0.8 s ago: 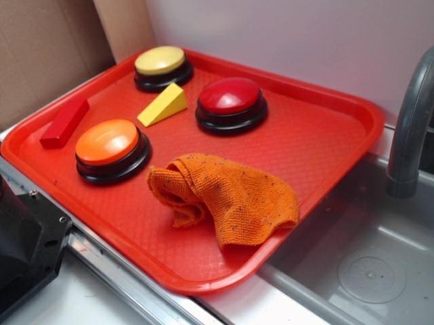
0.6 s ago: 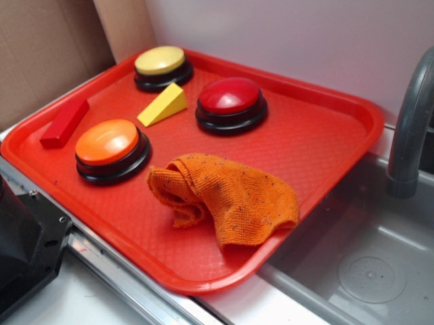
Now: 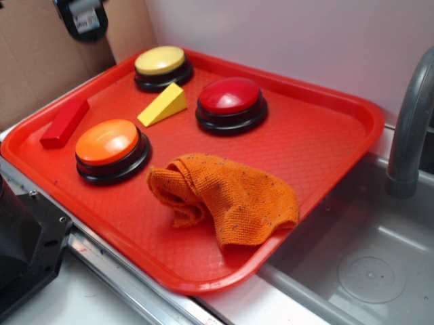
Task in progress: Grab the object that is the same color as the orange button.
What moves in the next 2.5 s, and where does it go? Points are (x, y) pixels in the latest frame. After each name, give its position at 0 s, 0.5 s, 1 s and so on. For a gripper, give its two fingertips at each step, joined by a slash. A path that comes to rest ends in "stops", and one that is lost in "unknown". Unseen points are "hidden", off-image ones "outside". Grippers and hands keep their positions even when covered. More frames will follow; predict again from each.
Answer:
orange cloth: (224, 199) (224, 199) (235, 194) (246, 183) (211, 142) (176, 101)
black robot gripper: (92, 41)/(125, 0) (116, 165)/(162, 105) (161, 213)/(205, 150) (198, 217)/(231, 157) (174, 169)/(198, 129) (150, 122)/(165, 100)

